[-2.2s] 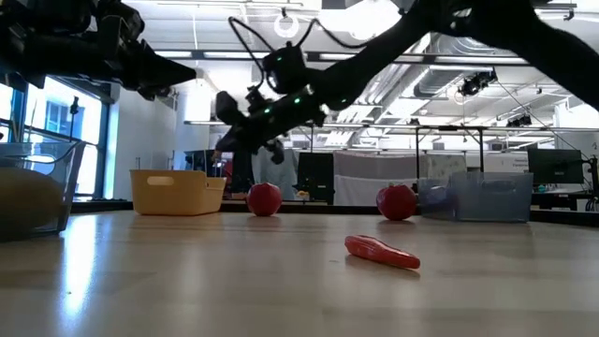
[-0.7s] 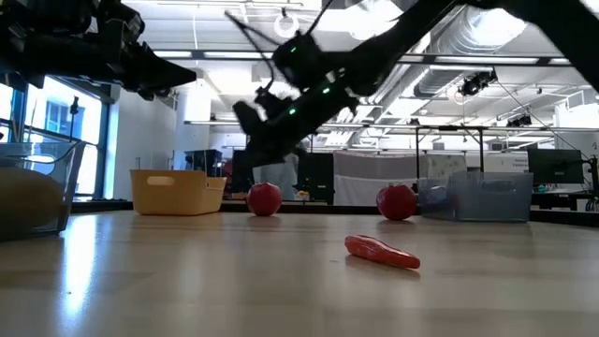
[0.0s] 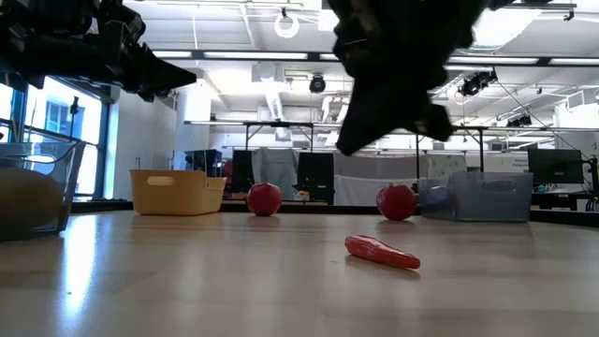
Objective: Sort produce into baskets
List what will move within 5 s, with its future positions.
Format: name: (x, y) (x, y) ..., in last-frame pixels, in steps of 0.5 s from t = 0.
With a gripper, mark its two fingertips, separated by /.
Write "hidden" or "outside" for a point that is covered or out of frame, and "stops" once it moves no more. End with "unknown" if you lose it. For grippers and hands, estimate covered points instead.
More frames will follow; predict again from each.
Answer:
red chili pepper: (381, 252) (381, 252) (384, 252) (327, 224) (262, 184) (217, 150) hidden hidden hidden hidden hidden
robot's left gripper: (196, 78)/(196, 78) (196, 79)/(196, 79) (196, 83)/(196, 83) (196, 83)/(196, 83) (192, 83)/(192, 83) (181, 72)/(181, 72) (181, 68)/(181, 68) (181, 68)/(181, 68) (181, 71)/(181, 71) (181, 72)/(181, 72) (181, 79)/(181, 79)
robot's right gripper: (340, 150)/(342, 152) (362, 175)/(386, 197) (357, 230)/(376, 237) (343, 230)/(344, 231) (220, 151)/(220, 151) (213, 132)/(213, 132) (190, 153)/(191, 153) (185, 160)/(196, 166) (212, 160)/(212, 160) (255, 162)/(255, 162) (429, 136)/(430, 136)

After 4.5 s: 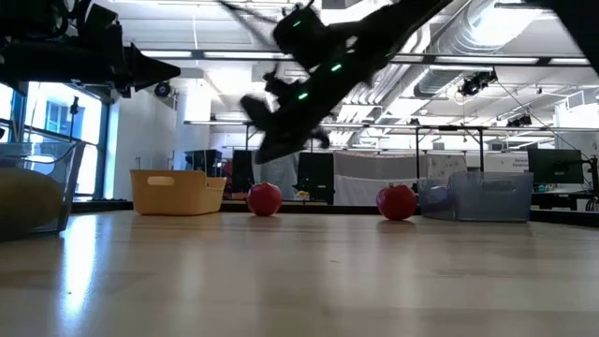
orange chili pepper: hidden hidden hidden hidden hidden (286, 148) (237, 141) (191, 151) hidden hidden hidden
robot's left gripper: (181, 72)/(181, 72) (181, 79)/(181, 79) (181, 80)/(181, 80) (181, 81)/(181, 81) (181, 82)/(181, 82) (181, 89)/(181, 89) (181, 91)/(181, 91) (182, 93)/(182, 93) stops
robot's right gripper: (255, 162)/(255, 162) (429, 136)/(430, 136) (584, 184)/outside outside outside (311, 149)/(311, 149) (233, 127)/(233, 127) (197, 139)/(197, 139) (190, 155)/(200, 160) (236, 147)/(237, 147) (309, 175)/(309, 175)

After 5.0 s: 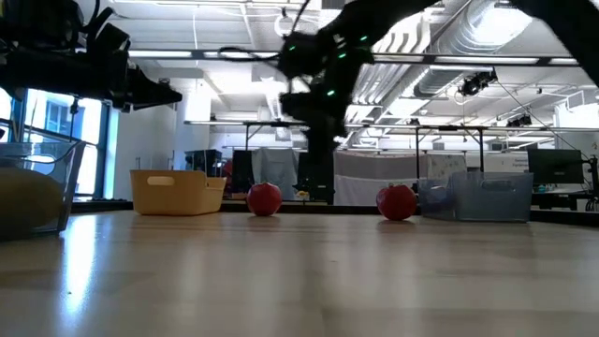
red tomato: (396, 201) (396, 201) (396, 201) (394, 200) (410, 178) (443, 155) (459, 174) (471, 190) (473, 192) (474, 194) (475, 197)
robot's right gripper: (309, 175)/(309, 175) (380, 153)/(383, 153) (390, 176)/(401, 179) (391, 194)/(400, 198) (389, 171)/(396, 174) (448, 150)/(464, 147) (463, 178)/(481, 174) (463, 186)/(481, 182) (452, 180)/(479, 174) (472, 174)/(483, 170) (482, 186)/(483, 186)

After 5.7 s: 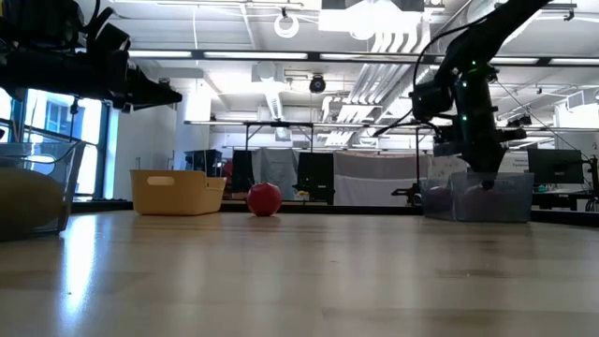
red tomato: hidden hidden hidden hidden hidden hidden hidden (525, 142) (459, 129) (475, 163) (495, 178)
robot's right gripper: (489, 188)/(489, 188) (479, 183)/(479, 183) (453, 146)/(453, 146) (564, 111)/(563, 115) outside outside outside (579, 140)/(572, 153) (457, 129)/(468, 133) (473, 162)/(483, 162) (491, 179)/(502, 177)

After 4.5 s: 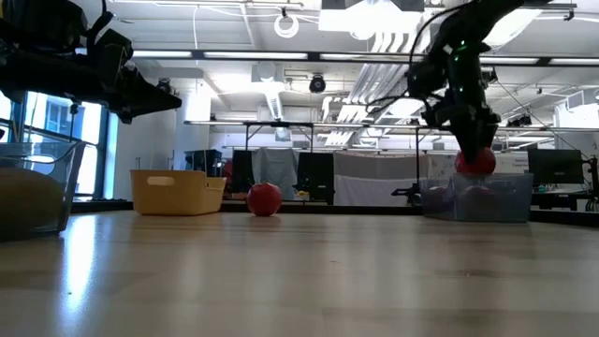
red tomato: (475, 163) (495, 178) (497, 188) (499, 194) (500, 198) stops
robot's left gripper: (181, 103)/(181, 103) (181, 107)/(181, 107) (181, 107)/(181, 107) (181, 108)/(181, 107) (181, 108)/(181, 107) (181, 105)/(181, 105) (201, 110)/(201, 110) (240, 130)/(241, 129) (259, 165)/(268, 164) (259, 186)/(269, 189) (261, 190)/(268, 192)
robot's right gripper: (473, 162)/(483, 162) (491, 179)/(502, 177) (494, 190)/(509, 186) (489, 191)/(508, 186) (492, 190)/(510, 185) (481, 172)/(491, 168) (424, 169)/(425, 168) (390, 142)/(390, 142) (385, 124)/(385, 124) (387, 125)/(387, 125) (392, 129)/(392, 129)

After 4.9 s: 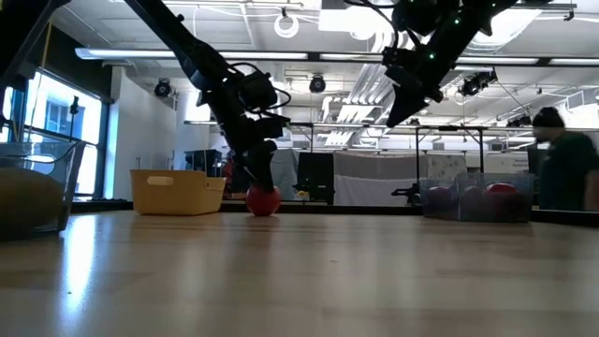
red tomato: (263, 199) (263, 199) (263, 199) (254, 198) (257, 198) (263, 199) (261, 199) (252, 199) (251, 198) (261, 198) (268, 198)
robot's left gripper: (260, 190)/(268, 192) (263, 191)/(266, 191) (263, 191)/(265, 191) (258, 181)/(261, 181) (269, 176)/(269, 176) (271, 178)/(271, 178) (267, 179)/(266, 180) (257, 169)/(256, 170) (247, 176)/(246, 178) (246, 174)/(247, 178) (256, 168)/(258, 169)
robot's right gripper: (389, 127)/(389, 127) (393, 126)/(393, 126) (392, 124)/(392, 124) (393, 125)/(393, 125) (378, 110)/(378, 110) (375, 103)/(375, 103) (375, 103)/(375, 103) (375, 103)/(375, 103) (375, 103)/(375, 103) (374, 103)/(374, 103) (359, 132)/(361, 132)

